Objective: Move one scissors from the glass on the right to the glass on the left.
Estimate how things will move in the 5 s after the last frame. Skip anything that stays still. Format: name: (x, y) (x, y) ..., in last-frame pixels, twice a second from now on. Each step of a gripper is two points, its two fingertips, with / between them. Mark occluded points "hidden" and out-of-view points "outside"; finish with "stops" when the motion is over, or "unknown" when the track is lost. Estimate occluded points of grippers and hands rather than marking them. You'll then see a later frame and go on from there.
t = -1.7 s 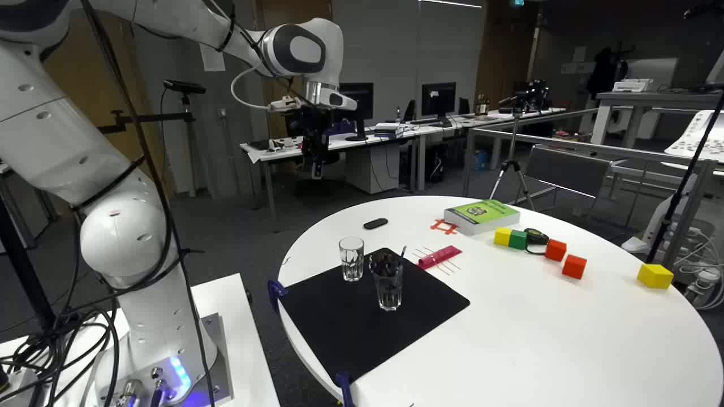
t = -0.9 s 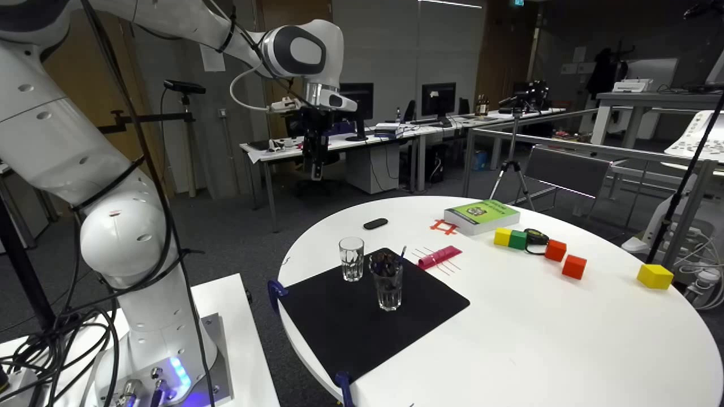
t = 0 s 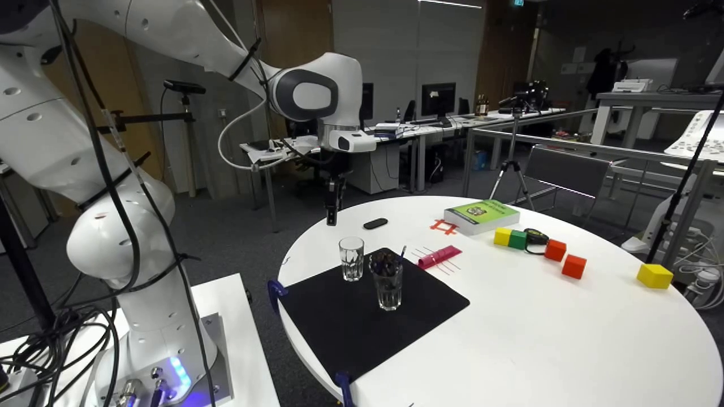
black-handled scissors: (386, 277) (386, 277) (386, 277) (386, 277) (386, 277) (386, 277) (387, 278) (387, 271) (388, 260) (385, 245) (377, 219)
gripper: (334, 226)/(338, 212) (357, 246)/(363, 227) (367, 262)/(375, 242) (368, 270)/(377, 250) (372, 275)/(380, 255) (376, 274)/(380, 264) (378, 270)/(379, 268) (380, 269)/(381, 267) (384, 258)/(385, 256) (378, 232)/(379, 230) (373, 203)/(373, 201)

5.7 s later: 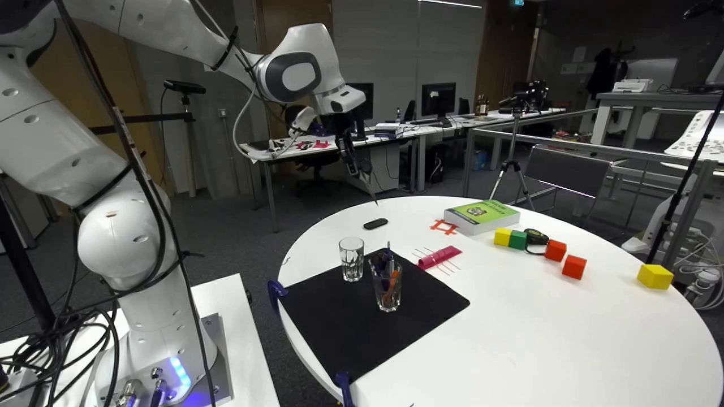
black-handled scissors: (365, 181) (346, 182) (338, 183) (338, 187) (340, 202) (343, 217) (347, 225) (352, 231) (351, 238) (349, 247) (353, 252)
gripper: (356, 173)/(356, 171) (341, 176)/(341, 175) (335, 176)/(335, 174) (334, 181)/(334, 179) (337, 195)/(337, 193) (337, 207)/(338, 205) (345, 212)/(346, 210) (348, 221)/(349, 220) (345, 228)/(345, 226) (341, 238)/(342, 236) (340, 244)/(343, 233)

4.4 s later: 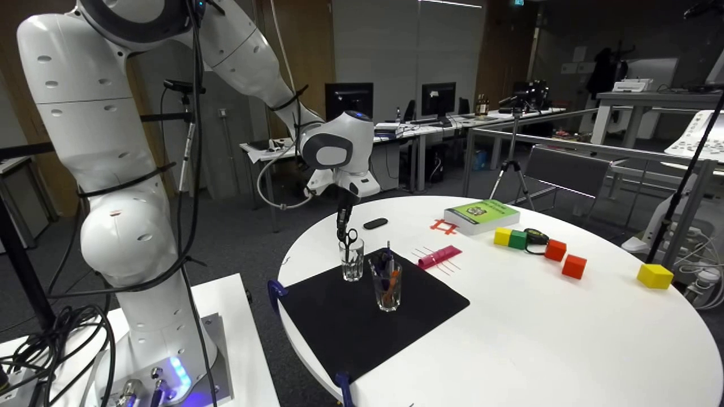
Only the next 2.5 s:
gripper: (342, 236)/(342, 235) (340, 244)/(342, 234) (342, 243)/(346, 225) (347, 228)/(351, 210) (334, 207)/(340, 192) (324, 200)/(330, 186)

